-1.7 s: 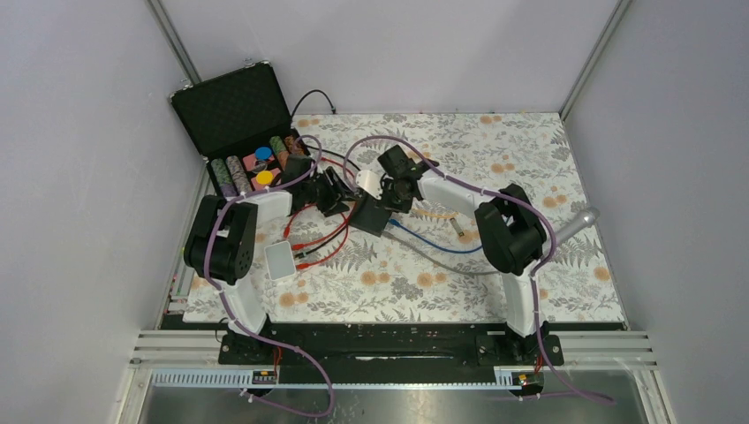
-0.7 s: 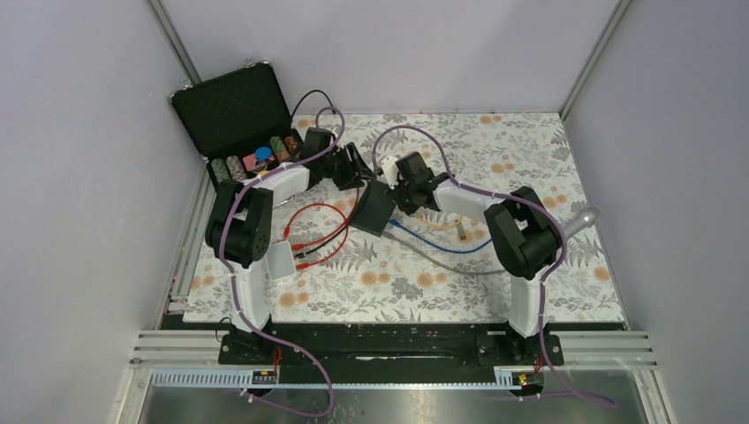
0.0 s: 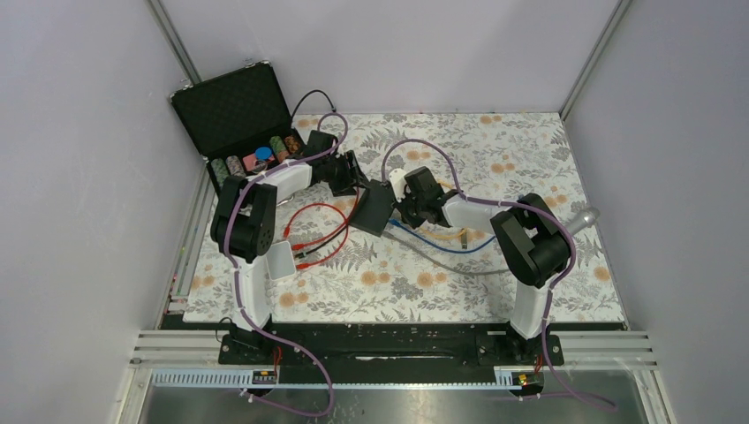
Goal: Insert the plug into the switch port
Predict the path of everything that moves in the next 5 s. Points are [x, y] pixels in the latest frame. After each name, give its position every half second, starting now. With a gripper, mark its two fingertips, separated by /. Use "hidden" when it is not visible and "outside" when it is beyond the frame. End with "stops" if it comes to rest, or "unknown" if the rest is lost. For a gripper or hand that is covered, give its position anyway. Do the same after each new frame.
black network switch: [373, 208] [373, 208] [372, 208] [372, 210] [371, 211] [370, 213] [370, 213] [370, 213] [370, 213] [374, 217] [380, 224]
yellow network cable: [433, 216] [433, 216] [433, 215] [432, 215] [432, 214] [432, 214] [432, 214] [432, 216] [432, 219] [435, 224] [440, 231]
robot's left gripper: [356, 192]/[368, 186] [359, 198]/[371, 192] [359, 200]/[371, 195] [360, 200]/[371, 195] [365, 199]/[374, 196] [364, 202]/[372, 200] [365, 203]/[373, 202] [367, 202]/[374, 201] [369, 201]/[376, 201] [369, 203]/[378, 203] [370, 216]/[380, 213]
robot's right gripper: [406, 219]/[406, 219] [403, 220]/[403, 220] [399, 218]/[399, 218] [398, 217]/[398, 217] [398, 222]/[398, 222] [396, 224]/[396, 224] [395, 224]/[395, 224] [395, 225]/[395, 225] [396, 226]/[396, 226] [397, 228]/[400, 226] [401, 235]/[406, 231]

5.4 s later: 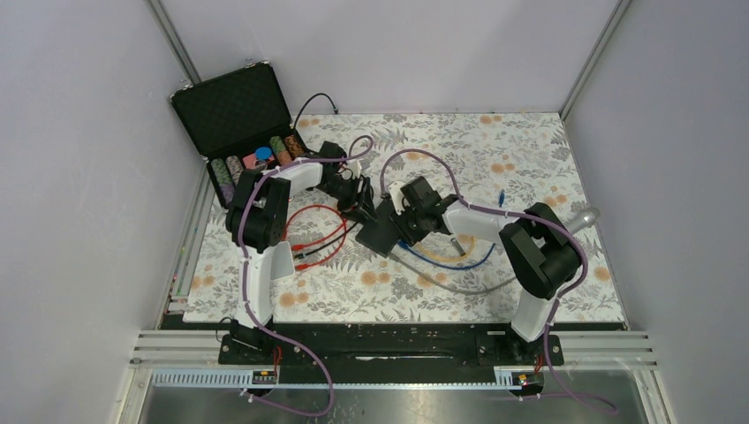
small silver plug module: [458, 246] hidden hidden hidden [452, 232] [452, 232] [452, 232] hidden hidden hidden hidden
robot's left gripper: [368, 223]/[378, 219] [364, 225]/[374, 221] [345, 210]/[357, 205] [345, 210]/[356, 204] [346, 215]/[356, 209] [351, 213]/[361, 206] [357, 207]/[367, 201] [361, 211]/[373, 206] stops

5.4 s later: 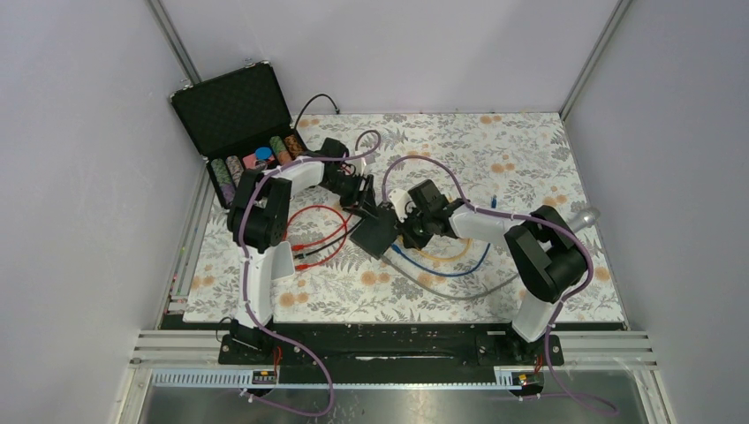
robot's left gripper: [371, 217]/[380, 217] [369, 219]/[377, 218] [373, 215]/[381, 214] [373, 215]/[381, 214] [374, 214]/[380, 211] [378, 220]/[384, 215] [364, 211]/[378, 209] [358, 203]/[374, 201] [338, 210]/[364, 211] [324, 222]/[348, 217] [324, 221]/[347, 216]
robot's right gripper: [407, 244]/[407, 244] [404, 242]/[404, 242] [402, 240]/[402, 240] [403, 239]/[403, 239] [402, 239]/[402, 239] [410, 247]/[410, 247] [394, 231]/[402, 227] [403, 210]/[415, 203] [445, 221]/[456, 212] [446, 235]/[453, 225] [447, 230]/[452, 223]

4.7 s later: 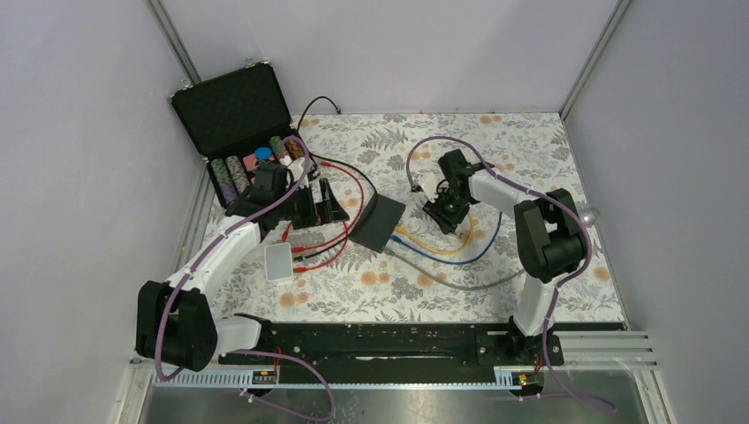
robot's left gripper: [323, 221]/[348, 216] [325, 220]/[348, 216] [327, 219]/[349, 215] [325, 216]/[348, 212] [322, 215]/[344, 211] [324, 230]/[347, 228] [322, 231]/[345, 231] [323, 232]/[346, 232] [323, 234]/[346, 233] [323, 237]/[346, 237] [331, 245]/[352, 247]
robot's right gripper: [445, 233]/[451, 224] [449, 228]/[455, 220] [452, 236]/[459, 225] [453, 228]/[459, 221] [454, 238]/[463, 227] [449, 229]/[462, 221] [444, 222]/[460, 223] [436, 231]/[449, 232] [442, 232]/[453, 227] [454, 245]/[454, 233] [449, 247]/[446, 239]

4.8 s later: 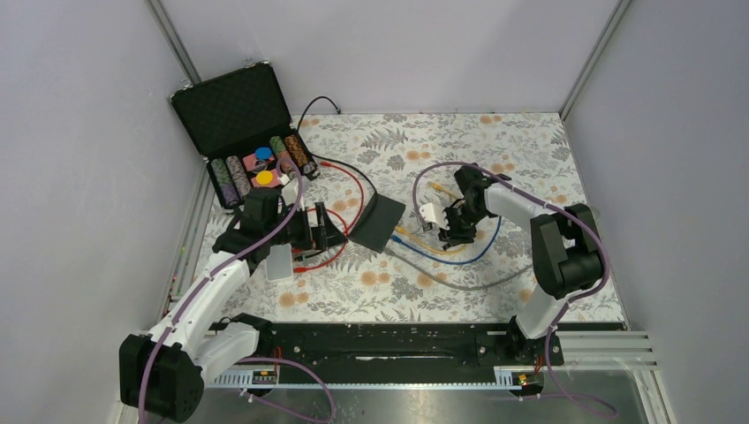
small silver plug module: [449, 246] hidden hidden hidden hidden hidden hidden hidden hidden [386, 228] [388, 231]
robot's left gripper: [325, 239]/[347, 239] [335, 246]/[355, 251] [331, 244]/[354, 248] [348, 239]/[367, 241] [387, 235]/[400, 238] [404, 239]/[413, 240] [412, 238]/[413, 238] [407, 235]/[409, 235] [384, 217]/[386, 217] [383, 219]/[384, 219] [386, 227]/[387, 226]
robot's right gripper: [453, 245]/[450, 234] [445, 243]/[444, 241] [443, 240]/[443, 238] [421, 235]/[420, 232] [410, 242]/[410, 240] [411, 243]/[411, 241] [413, 245]/[413, 241] [418, 246]/[422, 229] [411, 231]/[419, 220] [409, 236]/[414, 220] [395, 240]/[396, 224]

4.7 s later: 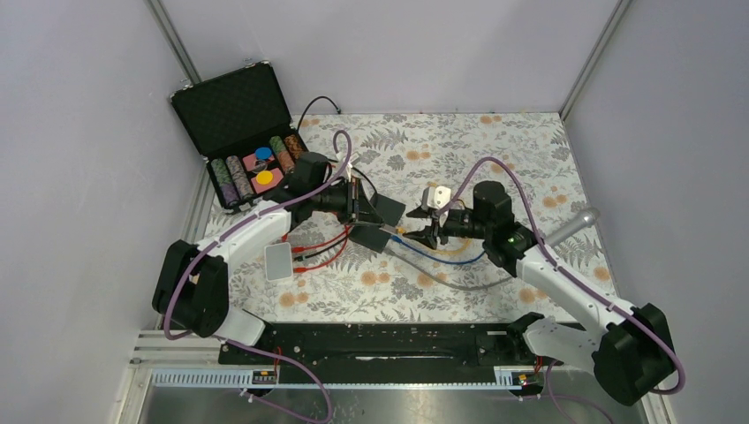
small silver plug module: [386, 228] [389, 233] [391, 235] hidden hidden [419, 225] [415, 221] [414, 222] [413, 232] hidden hidden
robot's left gripper: [383, 222]/[384, 222] [386, 227]/[388, 227] [386, 228]/[388, 228] [347, 207]/[366, 198] [351, 205]/[368, 195] [355, 209]/[370, 200] [361, 208]/[374, 199] stops
robot's right gripper: [403, 234]/[406, 216] [392, 241]/[393, 227] [391, 234]/[391, 234] [413, 219]/[413, 219] [415, 220]/[415, 220] [413, 223]/[413, 223] [408, 219]/[408, 219] [412, 221]/[412, 221] [407, 229]/[407, 229] stops

